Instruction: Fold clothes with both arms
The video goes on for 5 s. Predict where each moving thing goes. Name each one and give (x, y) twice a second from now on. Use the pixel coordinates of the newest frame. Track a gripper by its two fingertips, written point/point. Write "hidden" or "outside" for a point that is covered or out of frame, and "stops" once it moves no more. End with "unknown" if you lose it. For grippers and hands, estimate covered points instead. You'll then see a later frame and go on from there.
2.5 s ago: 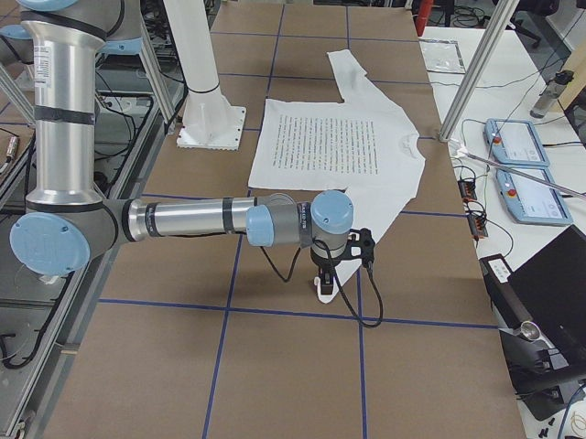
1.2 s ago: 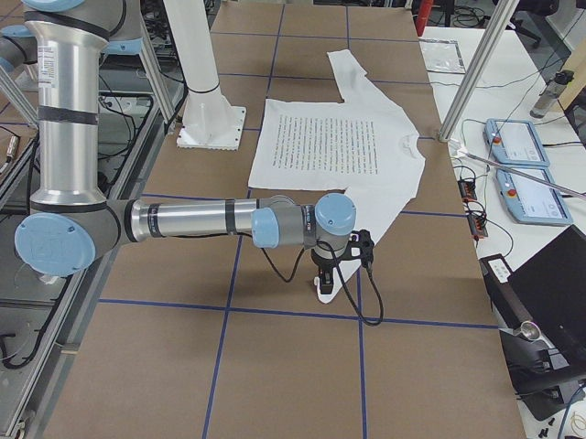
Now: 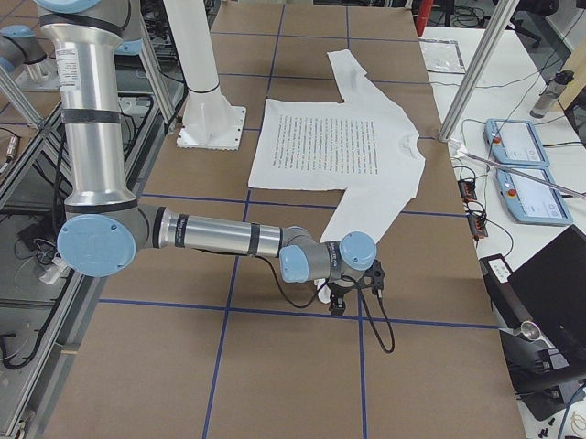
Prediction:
robot's right gripper: (330, 279)/(331, 308) (328, 284)/(328, 311) (331, 282)/(330, 308) (330, 288)/(330, 305) (329, 289)/(329, 306) (328, 291)/(328, 306) (327, 293)/(326, 307) (326, 299)/(326, 300) (328, 285)/(328, 285) (336, 243)/(336, 243) (351, 168)/(351, 169)

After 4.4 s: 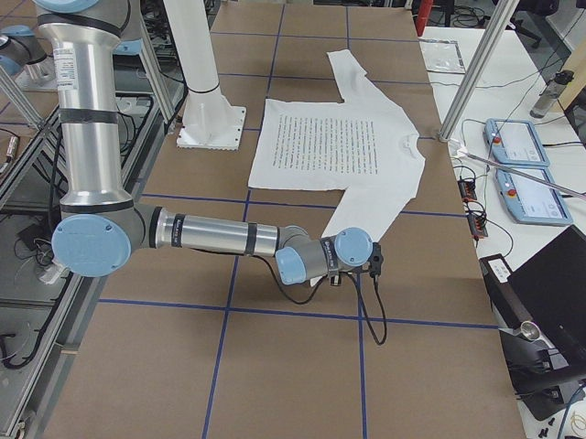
white printed long-sleeve shirt: (348, 157) (346, 152) (344, 146) (342, 143) stops
robot's left gripper: outside outside outside outside outside outside (346, 8)/(342, 15) (350, 33)/(349, 39) (347, 45)/(346, 51) (344, 50)/(343, 55) (345, 50)/(345, 55)
robot's right gripper: (335, 252)/(335, 253) (349, 179)/(349, 180) (355, 120)/(355, 120) (353, 88)/(352, 88) (350, 84)/(350, 84) (350, 84)/(348, 88) (355, 74)/(349, 90) (362, 89)/(353, 108) (366, 109)/(357, 129) stops

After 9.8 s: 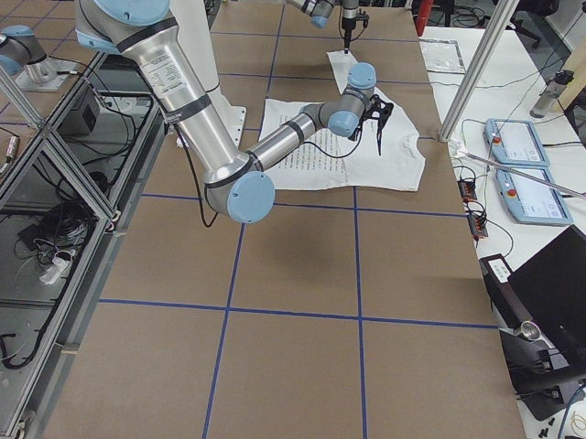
robot's left gripper: (346, 49)/(345, 54) (346, 50)/(345, 55) (345, 51)/(345, 55) (345, 53)/(345, 53) (346, 53)/(346, 53) (346, 62)/(346, 62) (343, 94)/(343, 94) (336, 132)/(336, 132) (324, 150)/(324, 150) (326, 155)/(326, 155) (331, 155)/(333, 157)
robot's right gripper: (364, 119)/(355, 139) (364, 120)/(355, 139) (365, 120)/(355, 140) (365, 120)/(355, 140) (368, 123)/(357, 143) (372, 144)/(363, 165) (374, 174)/(366, 198) (371, 185)/(363, 210) stops

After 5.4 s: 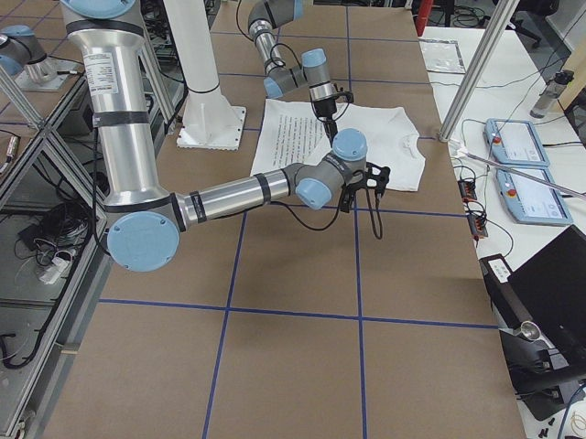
robot's left gripper: (335, 149)/(337, 151) (331, 118)/(333, 121) (322, 80)/(321, 83) (321, 75)/(320, 78) (320, 75)/(320, 78) (320, 75)/(319, 79) (320, 75)/(319, 79) (320, 76)/(319, 79) (319, 76)/(319, 80) (316, 77)/(316, 81) (282, 90)/(286, 95)
robot's right gripper: (357, 183)/(350, 208) (321, 169)/(311, 191) (288, 160)/(275, 177) (265, 163)/(252, 176) (257, 170)/(243, 181) (254, 176)/(241, 186) (254, 178)/(242, 187) (254, 180)/(244, 188) (252, 183)/(248, 186) (251, 182)/(250, 182) (253, 181)/(253, 181)

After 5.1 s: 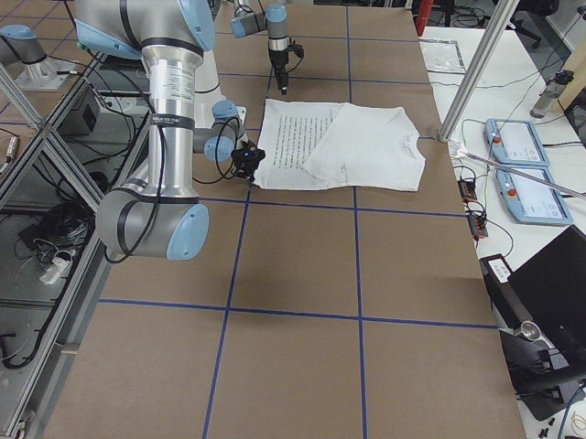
white printed long-sleeve shirt: (339, 147) (339, 147) (339, 147) (339, 147) (339, 147) (339, 147) (338, 146) (336, 142) (333, 137) (342, 137) (352, 138)
robot's left gripper: (274, 93)/(277, 98) (264, 96)/(268, 102) (264, 98)/(267, 104) (268, 98)/(271, 104) (267, 101)/(269, 105) (268, 102)/(268, 102) (260, 94)/(260, 95) (246, 88)/(246, 88) (263, 76)/(263, 76) (308, 75)/(308, 75) (346, 80)/(346, 80)
robot's right gripper: (253, 181)/(253, 181) (257, 180)/(256, 180) (257, 179)/(257, 180) (258, 179)/(258, 179) (258, 178)/(258, 178) (258, 177)/(258, 177) (254, 172)/(254, 172) (245, 160)/(244, 160) (259, 146)/(258, 147) (307, 146)/(306, 146) (357, 156)/(356, 156)

